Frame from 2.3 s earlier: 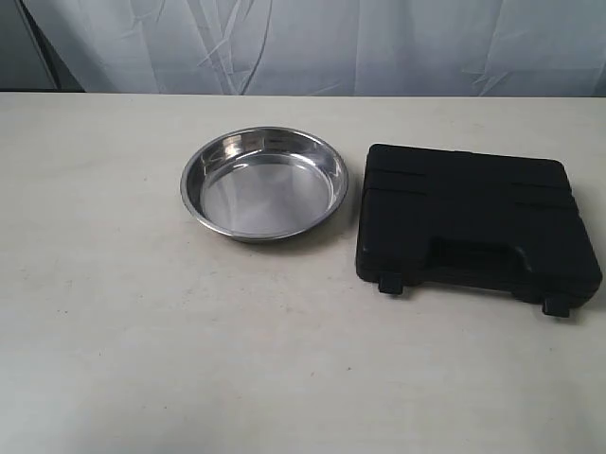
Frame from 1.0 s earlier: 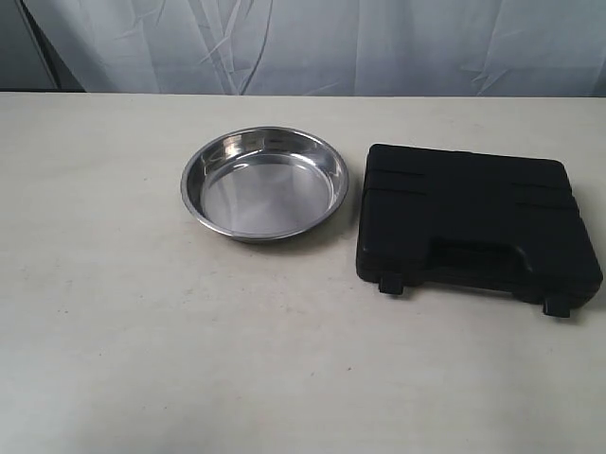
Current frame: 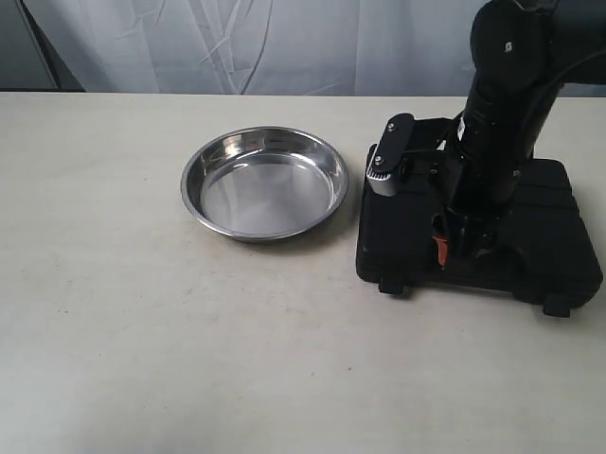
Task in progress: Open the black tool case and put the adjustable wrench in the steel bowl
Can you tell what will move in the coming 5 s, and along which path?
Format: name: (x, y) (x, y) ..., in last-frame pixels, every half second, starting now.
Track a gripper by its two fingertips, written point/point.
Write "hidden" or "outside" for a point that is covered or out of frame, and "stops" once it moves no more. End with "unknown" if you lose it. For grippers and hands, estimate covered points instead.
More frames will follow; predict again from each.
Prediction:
black tool case: (476, 226) (476, 226) (476, 226) (476, 226) (476, 226) (476, 226) (477, 225) (479, 223) (482, 217) (487, 198) (489, 174)
robot's right gripper: (448, 267)/(455, 233) (452, 286)/(457, 252) (448, 291)/(452, 259) (441, 281)/(445, 249) (442, 290)/(446, 258) (442, 287)/(444, 271) (444, 287)/(446, 271) (447, 260)/(449, 244) (457, 223)/(460, 206) (478, 154)/(481, 140) (527, 69)/(531, 56)

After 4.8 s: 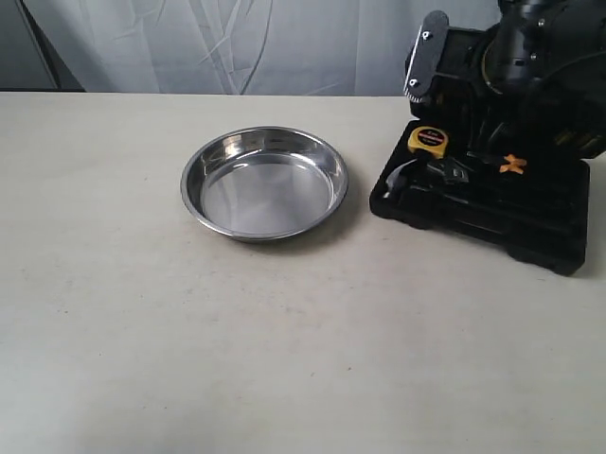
black tool case: (490, 180) (489, 165) (488, 149) (487, 134) (447, 148) (417, 184) (390, 220) (412, 214) (426, 210) stops
round steel bowl: (264, 184) (264, 184) (264, 184) (264, 184) (231, 183) (206, 179) (188, 171) stops
adjustable wrench with black handle: (494, 184) (490, 181) (485, 178) (480, 175) (426, 199) (383, 234) (345, 255) (371, 236) (386, 225) stops
robot's right gripper: (494, 84)/(498, 71) (585, 38)/(592, 24) (557, 27)/(565, 12) (486, 27)/(493, 11) (436, 14)/outside (446, 35)/(453, 20) (473, 60)/(495, 25) (495, 51)/(524, 8) (455, 49)/(455, 49) (459, 88)/(460, 88) (482, 99)/(488, 97)

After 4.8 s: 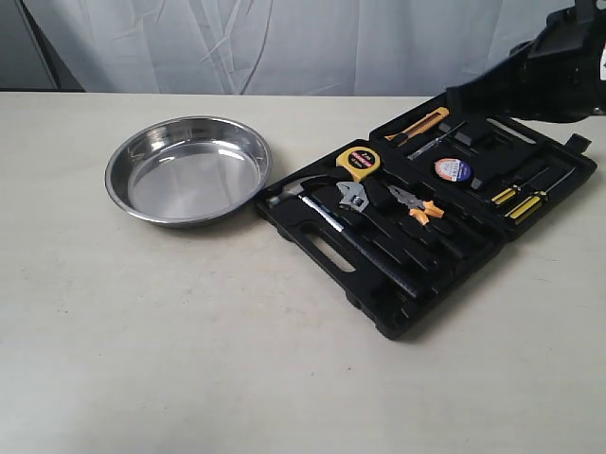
robot's right gripper: (496, 78)/(496, 78) (448, 164)/(471, 156) (416, 176)/(418, 175) (363, 145)/(363, 145) (389, 51)/(389, 51) (533, 128)/(533, 128) (403, 174)/(403, 174) (358, 98)/(358, 98) (424, 179)/(424, 179) (364, 224)/(390, 211) (369, 238)/(394, 220)

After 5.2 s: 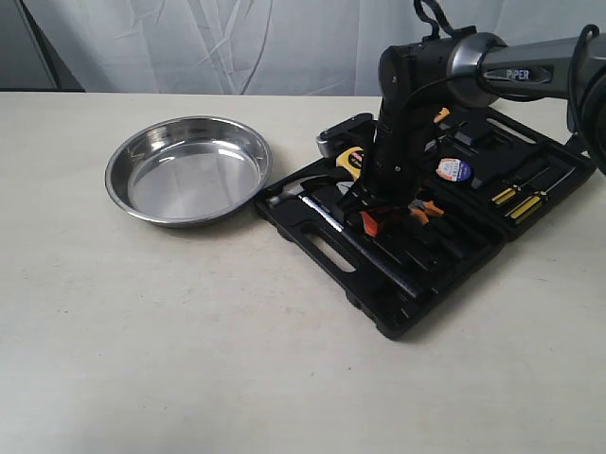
adjustable wrench with black handle: (386, 225) (385, 217) (380, 207) (373, 195) (346, 172) (277, 121) (209, 112) (179, 133) (183, 163) (186, 177) (186, 177)
robot's right gripper: (374, 234)/(387, 224) (371, 230)/(385, 221) (369, 207)/(383, 198) (368, 201)/(382, 192) (334, 184)/(348, 176) (258, 110)/(273, 100) (175, 125)/(188, 111) (167, 131)/(182, 119) (167, 153)/(187, 138) (152, 108)/(154, 108) (224, 113)/(224, 113)

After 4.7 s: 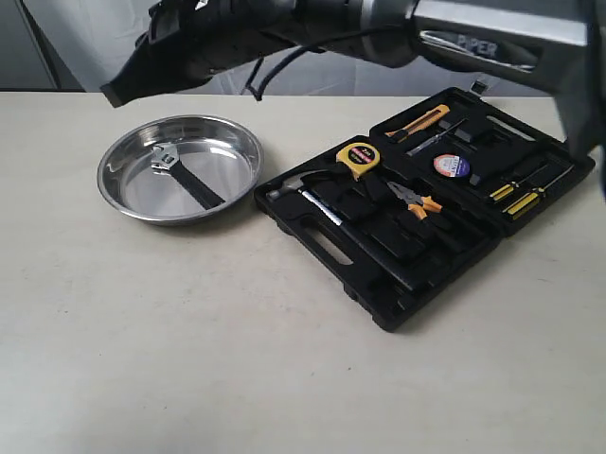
robot's right gripper: (140, 72)/(141, 72) (296, 124)/(296, 124) (451, 137)/(451, 137) (511, 151)/(511, 151) (579, 129)/(579, 129) outside outside outside outside outside outside

